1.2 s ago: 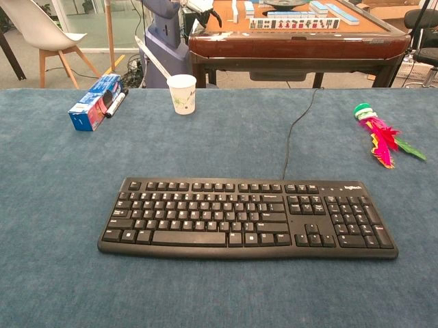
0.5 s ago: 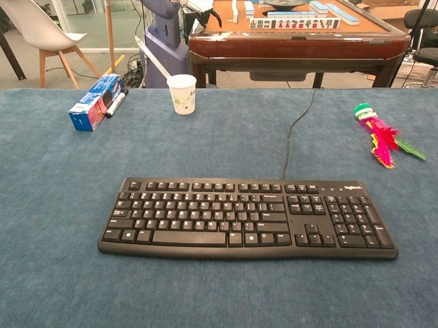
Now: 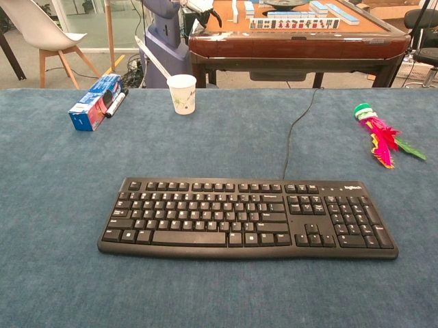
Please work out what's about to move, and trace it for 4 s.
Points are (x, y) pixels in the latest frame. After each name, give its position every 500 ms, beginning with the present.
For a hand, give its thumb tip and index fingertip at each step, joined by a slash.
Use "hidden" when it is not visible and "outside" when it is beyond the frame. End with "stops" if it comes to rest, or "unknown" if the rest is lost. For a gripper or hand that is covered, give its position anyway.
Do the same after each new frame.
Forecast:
five-fingered robot hand: outside (423, 172)/(394, 174) (414, 185)/(382, 189) (405, 188)/(376, 194) (392, 186)/(366, 195) (391, 191)/(366, 197) (392, 191)/(365, 196) (408, 176)/(376, 180) outside

